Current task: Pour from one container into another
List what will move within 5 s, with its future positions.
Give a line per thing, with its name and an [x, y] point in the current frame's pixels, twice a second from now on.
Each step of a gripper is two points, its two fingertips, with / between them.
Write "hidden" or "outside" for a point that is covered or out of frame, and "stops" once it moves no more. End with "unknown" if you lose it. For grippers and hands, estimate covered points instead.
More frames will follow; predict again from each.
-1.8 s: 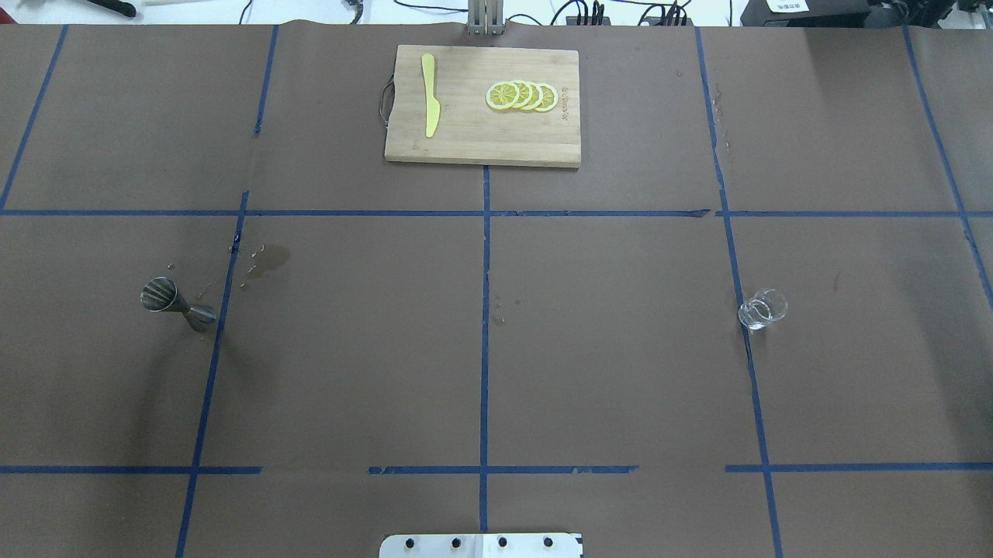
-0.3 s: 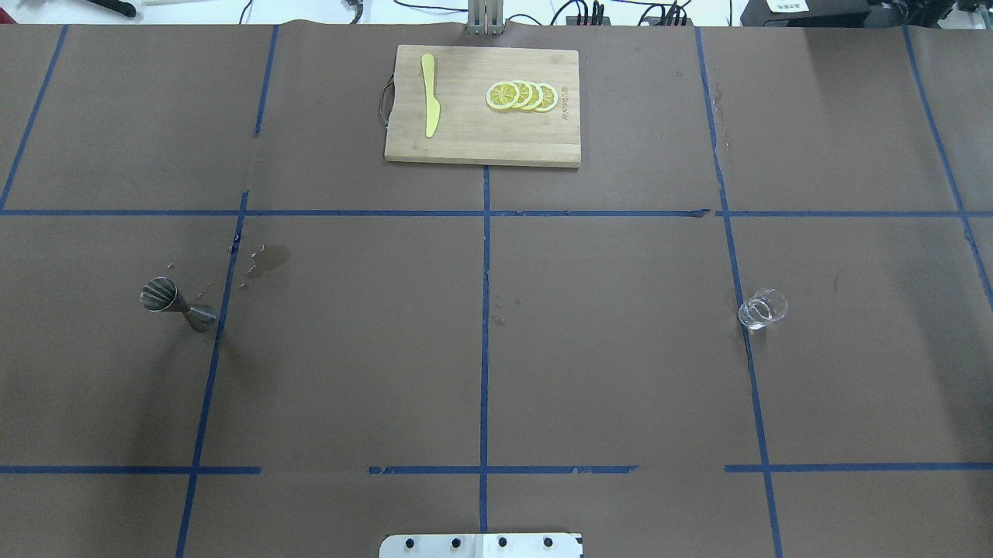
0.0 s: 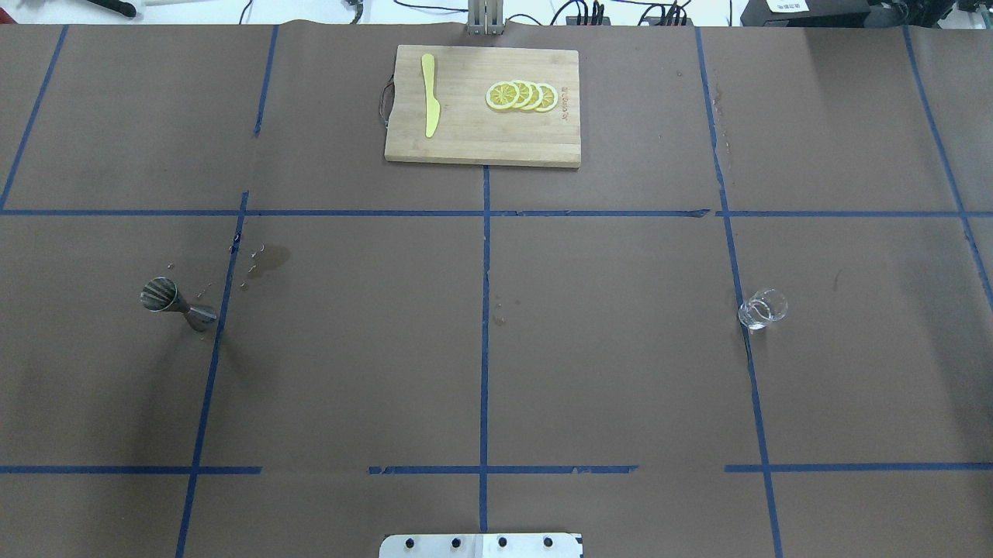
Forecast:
robot's left gripper: outside outside [22, 214]/[71, 214] [66, 228]/[123, 234] [96, 255]/[152, 263] [103, 280]/[171, 286] [103, 301]/[167, 300] [121, 308]/[183, 307] [139, 313]/[201, 313] stops

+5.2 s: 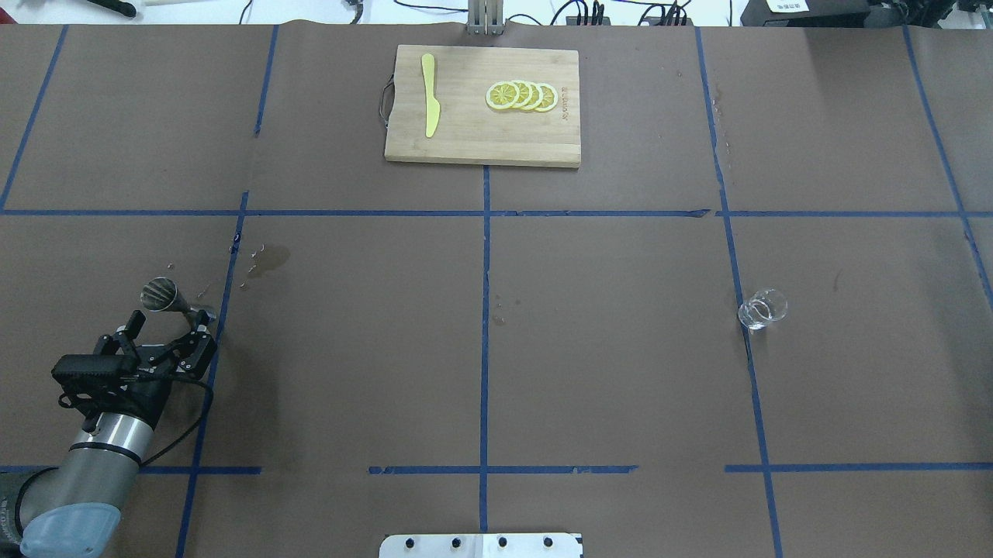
metal jigger: [178, 305] [178, 305] [178, 305] [178, 305] [178, 305] [178, 302] [176, 287] [201, 280] [278, 275] [361, 269] [414, 264]
robot's left gripper: [146, 310]/[206, 310] [154, 298]/[213, 297] [163, 294]/[213, 293] [175, 291]/[204, 291] [179, 294]/[203, 294] [185, 292]/[199, 292] [183, 273]/[198, 275] [212, 267]/[226, 270] [305, 260]/[319, 265] [391, 258]/[403, 265] [435, 256]/[448, 264]
robot's right gripper: outside outside outside outside outside outside outside outside outside outside [901, 244]/[946, 227]

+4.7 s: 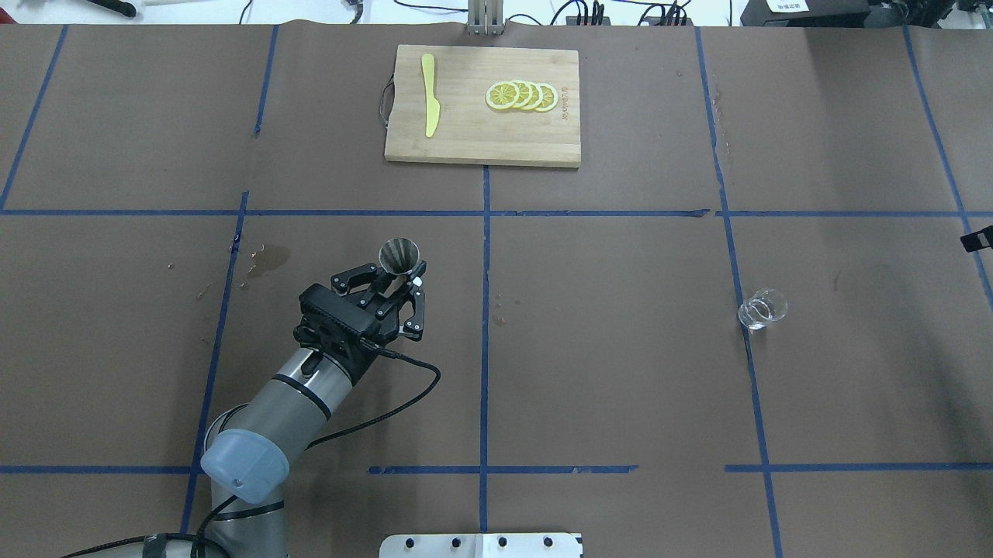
metal jigger: [403, 267] [424, 262] [438, 257] [437, 255] [439, 256] stops
robot's left gripper: [417, 257]/[429, 265] [442, 254]/[454, 262] [445, 251]/[457, 258] [445, 248]/[457, 256] stops
robot's right gripper: [958, 243]/outside [831, 253]/[876, 240] [771, 301]/[822, 287] [756, 333]/[816, 320] [772, 335]/[833, 330] [761, 333]/[820, 332] [743, 332]/[801, 331] [733, 330]/[791, 327] [728, 312]/[785, 310] stops

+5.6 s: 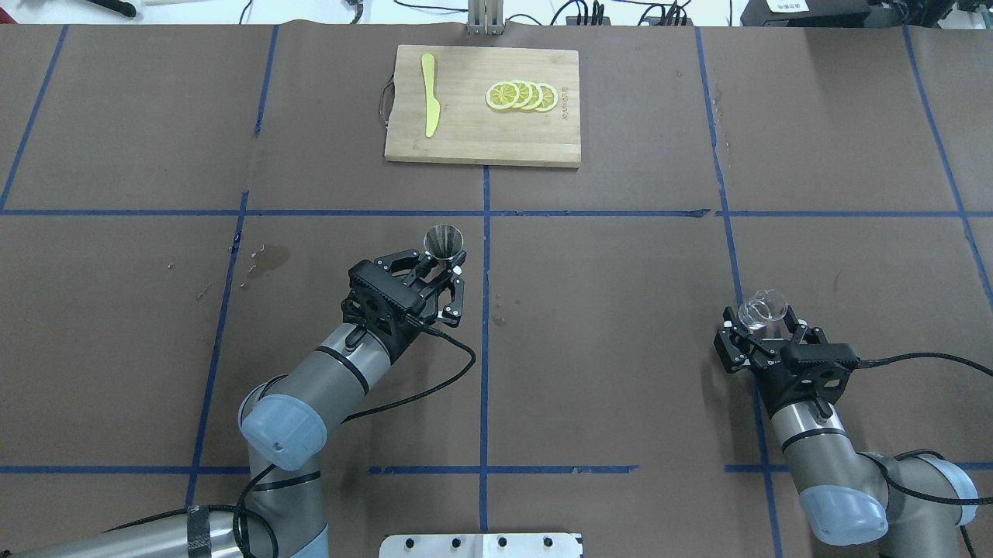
metal jigger: [445, 253] [445, 253] [445, 253] [445, 253] [445, 251] [445, 253] [456, 262] [466, 277] [475, 293] [479, 301] [481, 305]
small clear glass cup: [763, 310] [763, 310] [763, 310] [763, 310] [757, 305] [702, 287] [636, 274] [590, 267] [569, 276] [553, 280] [540, 280]
robot's left gripper: [453, 247]/[464, 255] [453, 247]/[464, 255] [452, 247]/[464, 255] [452, 247]/[464, 255] [453, 246]/[464, 254] [453, 248]/[464, 256] [463, 254]/[475, 262] [478, 277]/[488, 287] [481, 288]/[491, 298] [486, 298]/[495, 309] [487, 300]/[496, 312]
robot's right gripper: [728, 307]/[782, 306] [728, 307]/[782, 306] [729, 305]/[781, 304] [735, 302]/[770, 302] [731, 299]/[762, 298] [679, 282]/[711, 279] [604, 267]/[638, 261] [559, 263]/[596, 254] [541, 276]/[578, 264] [521, 276]/[559, 262] [499, 276]/[539, 262]

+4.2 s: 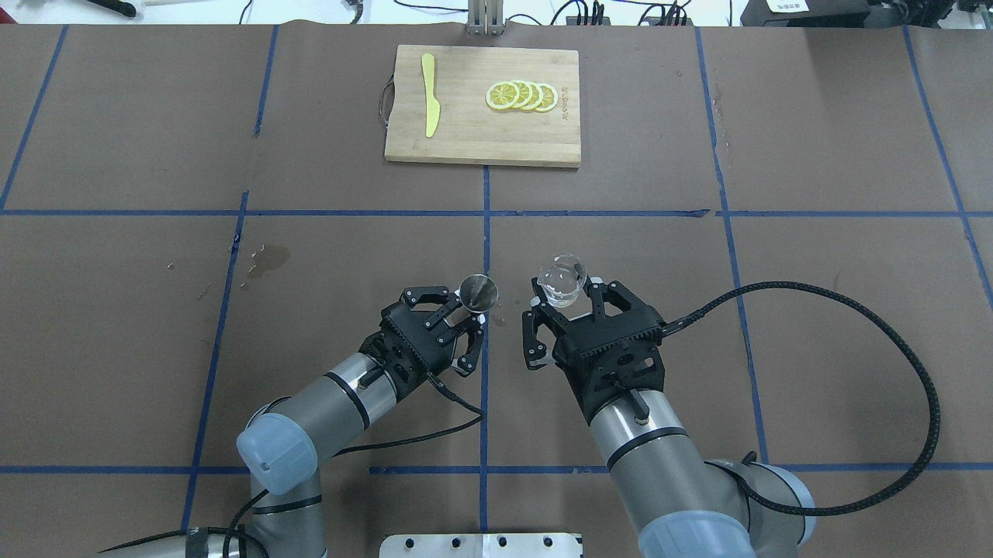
metal jigger: [478, 299] [480, 303] [482, 307] [483, 309] [484, 310] [484, 310] [488, 312] [492, 314] stops
small clear glass cup: [562, 281] [548, 280] [534, 279] [524, 279] [518, 278] [518, 277] [516, 275] stops
robot's left gripper: [483, 292]/[492, 303] [487, 300]/[496, 311] [487, 301]/[496, 312] [487, 301]/[496, 312] [489, 302]/[498, 313] [489, 303]/[498, 314] [492, 303]/[502, 314] [499, 309]/[509, 320] stops
robot's right gripper: [535, 278]/[572, 265] [515, 275]/[555, 261] [497, 279]/[536, 264] [506, 281]/[544, 262] [507, 284]/[542, 261] [512, 281]/[544, 257] [509, 280]/[539, 255] [505, 277]/[533, 250] [505, 273]/[531, 246] [509, 273]/[532, 244] [517, 275]/[536, 245]

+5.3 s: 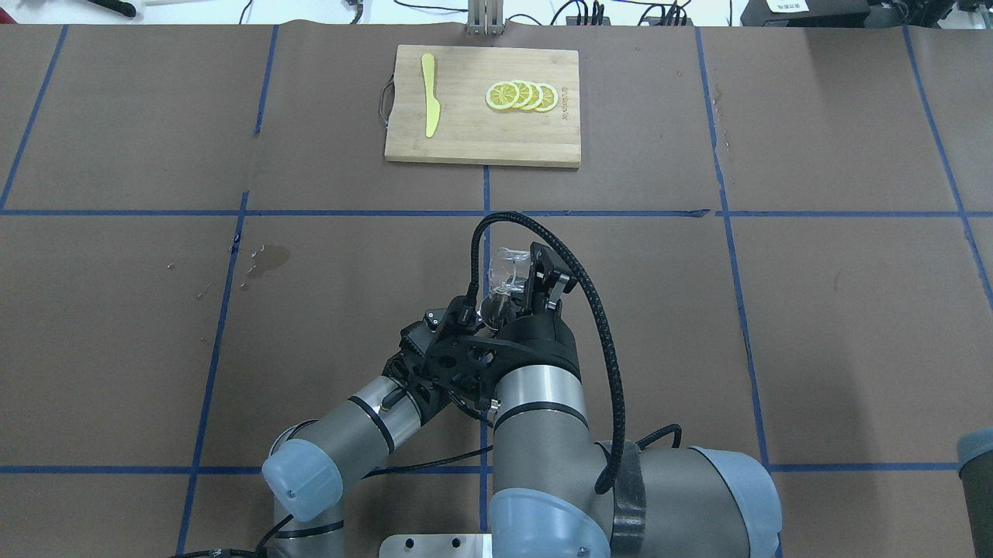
metal jigger: [498, 316] [498, 316] [500, 315] [502, 315] [502, 315] [500, 315] [497, 315] [450, 307] [368, 293] [281, 287] [164, 298]
small clear glass cup: [511, 273] [513, 274] [517, 274] [519, 274] [521, 271] [524, 267] [526, 264] [576, 269] [660, 282] [722, 292] [732, 295]
robot's left gripper: [505, 311]/[515, 321] [504, 309]/[514, 319] [504, 309]/[514, 319] [507, 309]/[517, 319] [508, 308]/[518, 319] [508, 308]/[518, 319] [507, 306]/[517, 317] [477, 290]/[488, 300] [412, 276]/[423, 285] [285, 276]/[297, 283] [133, 292]/[146, 300]
robot's right gripper: [518, 276]/[536, 245] [526, 277]/[541, 246] [531, 277]/[542, 244] [532, 276]/[541, 243] [533, 274]/[541, 241] [529, 272]/[540, 240] [524, 269]/[545, 239] [540, 266]/[575, 246] [628, 276]/[665, 261] [694, 292]/[727, 281] [702, 294]/[735, 283]

